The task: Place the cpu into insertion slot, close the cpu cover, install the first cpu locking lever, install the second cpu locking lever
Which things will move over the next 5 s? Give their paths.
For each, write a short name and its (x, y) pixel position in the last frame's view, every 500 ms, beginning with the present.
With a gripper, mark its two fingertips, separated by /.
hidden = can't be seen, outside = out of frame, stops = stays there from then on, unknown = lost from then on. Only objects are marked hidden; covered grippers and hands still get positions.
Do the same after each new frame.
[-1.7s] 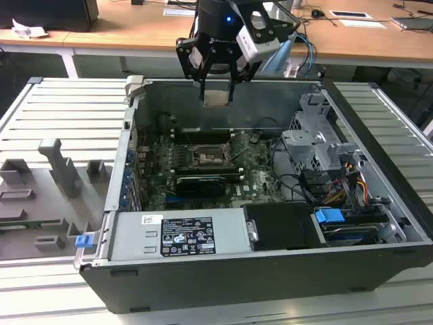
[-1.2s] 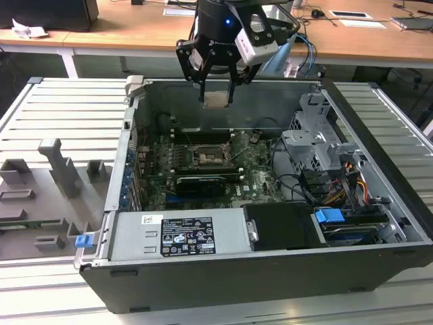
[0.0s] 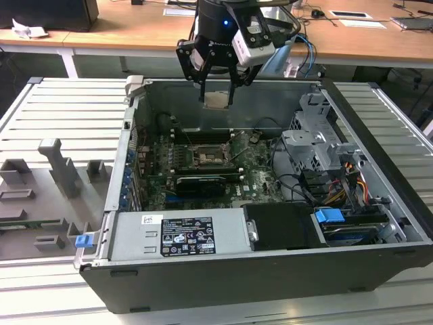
gripper: (228, 105)/(204, 103) (228, 106)/(204, 103) (228, 106)/(204, 104) (228, 107)/(205, 104) (228, 108)/(205, 104) (229, 109)/(206, 105) (229, 110)/(206, 105) (229, 111)/(207, 106) (229, 112)/(207, 106) stops

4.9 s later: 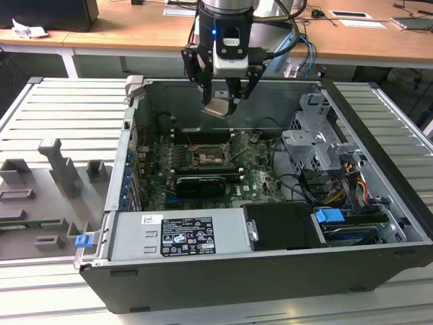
square silver CPU: (216, 108) (216, 110) (217, 112) (217, 113) (217, 114) (217, 117) (216, 118) (216, 119) stops
gripper: (230, 115)/(209, 107) (229, 117)/(209, 110) (229, 119)/(209, 111) (229, 120)/(210, 111) (229, 122)/(211, 112) (229, 125)/(211, 114) (229, 127)/(211, 117) (228, 128)/(211, 117) stops

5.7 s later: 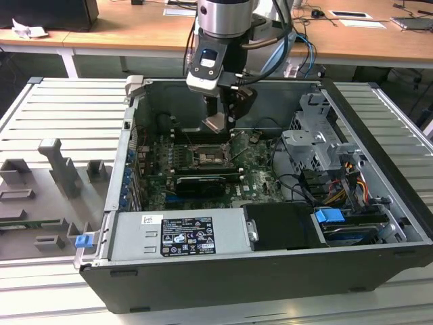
gripper: (228, 131)/(213, 119) (228, 132)/(214, 120) (228, 133)/(214, 121) (228, 134)/(215, 122) (227, 135)/(215, 122) (227, 136)/(216, 123) (226, 137)/(217, 124) (226, 138)/(216, 125) stops

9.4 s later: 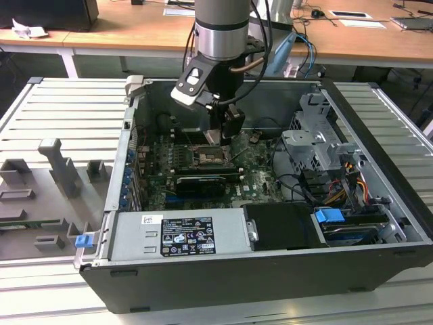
square silver CPU: (214, 137) (214, 138) (214, 139) (214, 140) (214, 140) (214, 141) (212, 143) (211, 145) (212, 148) stops
gripper: (225, 147)/(216, 133) (224, 148)/(216, 134) (224, 149)/(216, 135) (224, 150)/(216, 136) (224, 151)/(216, 136) (223, 151)/(216, 137) (220, 154)/(214, 139) (219, 156)/(213, 142) (218, 159)/(214, 144) stops

